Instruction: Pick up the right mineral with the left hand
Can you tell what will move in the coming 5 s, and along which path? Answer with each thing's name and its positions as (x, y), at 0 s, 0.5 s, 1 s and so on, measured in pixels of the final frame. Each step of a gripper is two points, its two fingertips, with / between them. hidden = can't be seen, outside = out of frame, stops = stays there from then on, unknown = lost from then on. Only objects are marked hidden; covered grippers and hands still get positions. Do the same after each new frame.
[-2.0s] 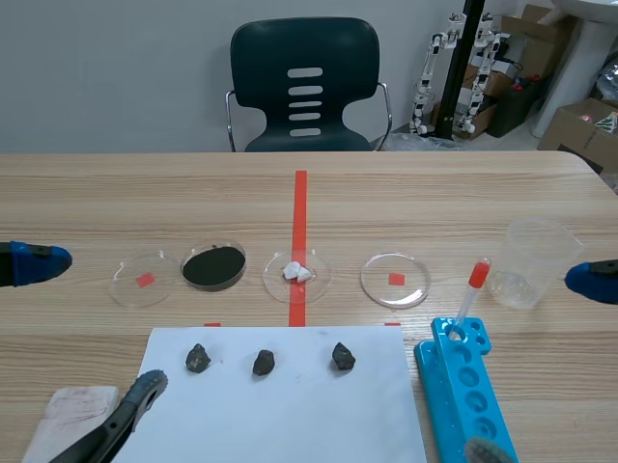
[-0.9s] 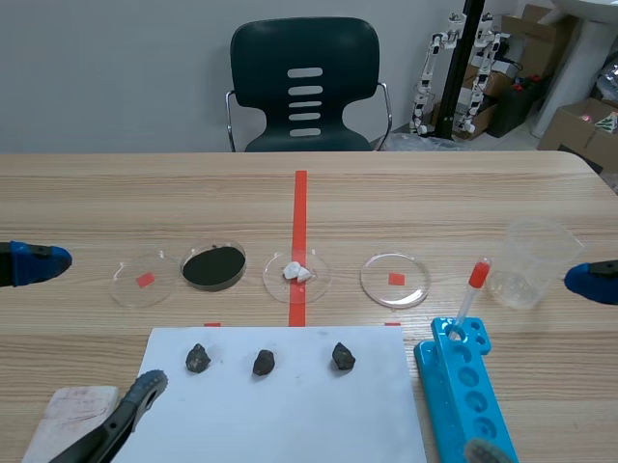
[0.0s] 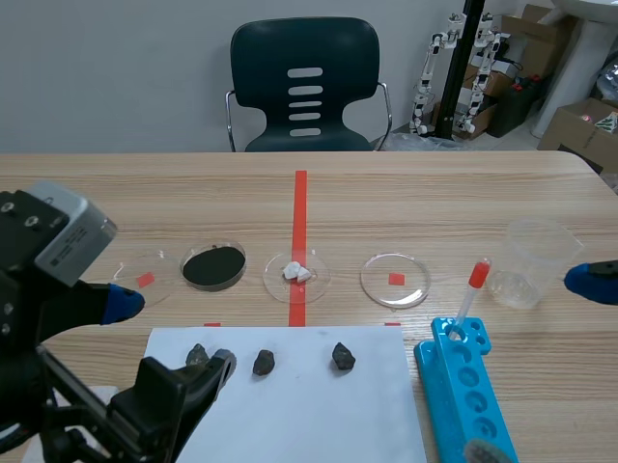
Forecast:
robot's left gripper: (139, 309)/(217, 355) (194, 295)/(280, 324) (242, 312)/(323, 337) (277, 307)/(357, 329) (300, 321)/(374, 351) (314, 327)/(385, 357) (303, 339)/(362, 365) (304, 345)/(353, 367) (310, 343)/(359, 365) (315, 346)/(354, 363) (318, 344)/(356, 362)
robot's right gripper: outside/(576, 303) outside/(576, 302) outside/(575, 299) (488, 459)/(574, 297) (488, 461)/(573, 301) (488, 461)/(573, 301) (487, 458)/(573, 298) stops

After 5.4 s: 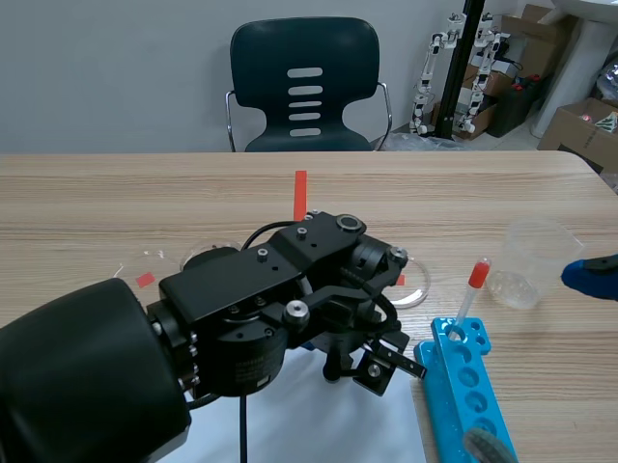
robot's left gripper: (319, 344)/(357, 362) (322, 349)/(360, 367) (325, 348)/(364, 366) (327, 351)/(361, 366) (328, 356)/(355, 368) (335, 359)/(349, 365) (341, 354)/(352, 359) (354, 332)/(365, 335) (270, 286)/(282, 288) (168, 236)/(182, 239) (209, 288)/(223, 295)

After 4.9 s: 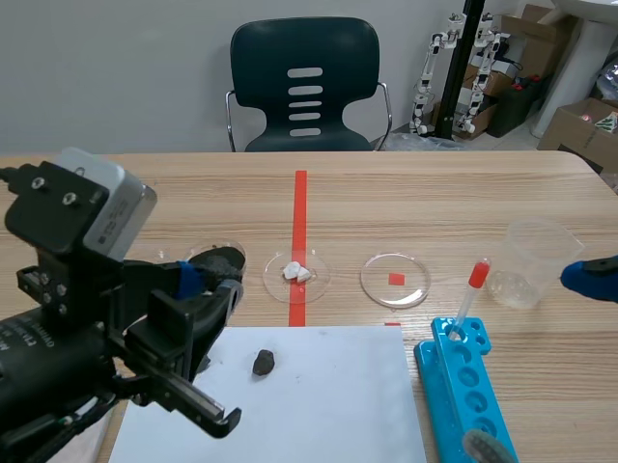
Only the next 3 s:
dark gray mineral: (218, 271) (195, 298) (183, 300) stops
robot's left gripper: (210, 280)/(224, 287) (175, 306)/(188, 313) stops
robot's right gripper: (487, 460)/(571, 300) outside/(561, 307) outside/(561, 307) (479, 456)/(568, 300) stops

